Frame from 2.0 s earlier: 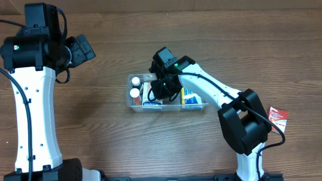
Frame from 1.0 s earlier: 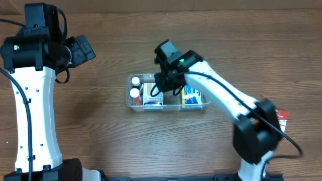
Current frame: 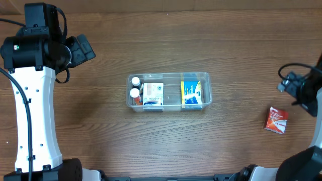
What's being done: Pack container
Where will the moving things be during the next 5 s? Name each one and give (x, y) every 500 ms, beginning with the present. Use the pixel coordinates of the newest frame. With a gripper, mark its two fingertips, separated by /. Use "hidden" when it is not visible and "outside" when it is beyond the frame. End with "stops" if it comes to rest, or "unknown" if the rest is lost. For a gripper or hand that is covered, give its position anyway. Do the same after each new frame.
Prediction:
red medicine box: (277, 120) (277, 120) (275, 121) (273, 120) (272, 89) (204, 66) (178, 83) (172, 86) (173, 91) (172, 95) (172, 95)
robot's right gripper: (281, 88)/(304, 105) (269, 106)/(292, 119) (261, 115)/(283, 126) (265, 115)/(278, 122) (264, 84)/(277, 90) (196, 65)/(210, 64) (168, 84)/(181, 83) (165, 86)/(177, 85) (166, 90)/(178, 89) (160, 90)/(183, 89) (166, 74)/(191, 73)

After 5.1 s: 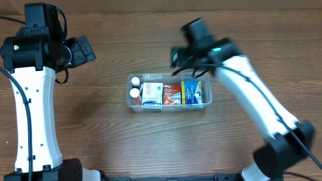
robot's left gripper: (61, 65)/(89, 53) (74, 57)/(104, 52) (72, 67)/(104, 65) (64, 109)/(97, 105) (66, 120)/(99, 116) stops
robot's right gripper: (173, 59)/(199, 60) (231, 33)/(257, 42) (239, 47)/(267, 57) (232, 95)/(259, 104) (232, 97)/(258, 106) (230, 91)/(257, 98) (225, 107)/(252, 103) (218, 108)/(245, 100) (222, 106)/(248, 102) stops

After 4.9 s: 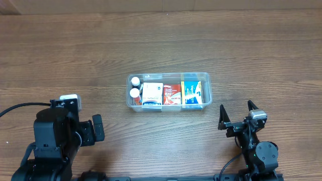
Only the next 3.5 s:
robot's left gripper: (66, 120)/(99, 117) (62, 122)/(95, 118) (58, 103)/(90, 97) (77, 105)/(106, 105) (80, 107)/(108, 107) stops

